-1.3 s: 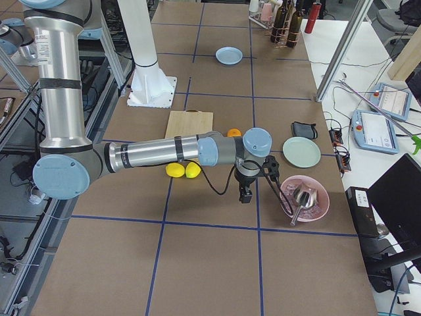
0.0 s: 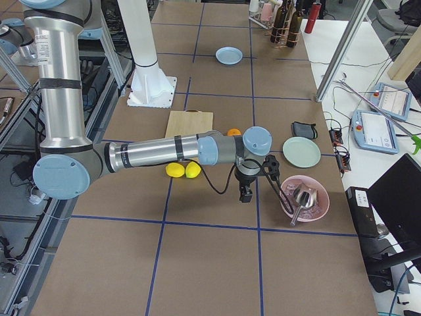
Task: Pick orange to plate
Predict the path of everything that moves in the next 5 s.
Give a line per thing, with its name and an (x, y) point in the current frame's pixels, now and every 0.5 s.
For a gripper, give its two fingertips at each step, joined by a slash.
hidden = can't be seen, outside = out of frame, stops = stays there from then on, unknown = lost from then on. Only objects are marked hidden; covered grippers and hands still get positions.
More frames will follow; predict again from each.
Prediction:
light blue plate: (229, 56) (229, 56) (229, 56) (229, 56) (229, 56) (231, 57) (235, 60) (236, 67) (233, 84) (231, 91) (230, 93)
left gripper: outside outside outside (233, 45)/(233, 41) (232, 49)/(233, 46) (233, 51)/(233, 49) (237, 53)/(237, 51) (237, 59)/(237, 58) (234, 75)/(234, 74) (233, 81)/(233, 78) (234, 80)/(234, 76)
right gripper: (243, 202)/(248, 198) (245, 200)/(249, 196) (246, 198)/(250, 194) (247, 197)/(251, 192) (247, 197)/(251, 193) (247, 197)/(251, 193) (247, 197)/(251, 192) (247, 197)/(251, 192) (248, 196)/(251, 191) (249, 191)/(252, 186) (251, 184)/(253, 179)

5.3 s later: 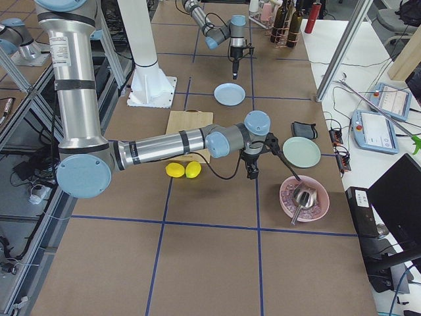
orange: (234, 136) (234, 136) (234, 136) (234, 136) (234, 136) (234, 136) (235, 134) (235, 133) (234, 120) (232, 103) (231, 90)
left gripper: (235, 80)/(235, 75) (236, 75)/(236, 70) (238, 70)/(238, 65) (238, 70)/(238, 65) (238, 69)/(238, 65) (238, 69)/(238, 64) (238, 68)/(238, 63) (239, 66)/(239, 62) (239, 56)/(239, 51) (240, 43)/(240, 39) (240, 33)/(240, 29)
right gripper: (252, 179)/(254, 174) (243, 161)/(244, 155) (234, 143)/(234, 135) (233, 142)/(233, 135) (233, 142)/(233, 134) (233, 141)/(233, 134) (234, 140)/(234, 132) (235, 139)/(235, 131) (233, 125)/(233, 118) (231, 108)/(231, 101) (229, 94)/(230, 88)

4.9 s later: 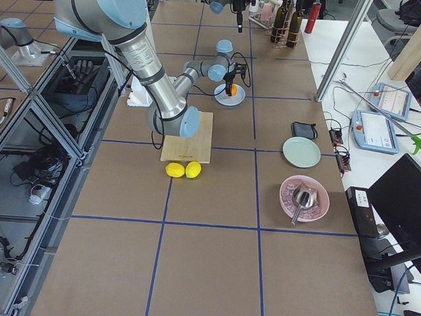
left gripper: (240, 33)/(240, 29) (240, 33)/(240, 29) (240, 33)/(240, 30) (241, 28)/(241, 24) (242, 20)/(242, 17) (243, 15)/(243, 12) outside outside outside outside outside
right gripper: (229, 94)/(230, 88) (229, 95)/(230, 89) (229, 96)/(230, 90) (240, 111)/(241, 105) (256, 132)/(257, 126) (268, 155)/(271, 150) (269, 172)/(274, 168) (264, 180)/(270, 177) (260, 188)/(265, 185) (257, 192)/(263, 189) (255, 195)/(262, 192)

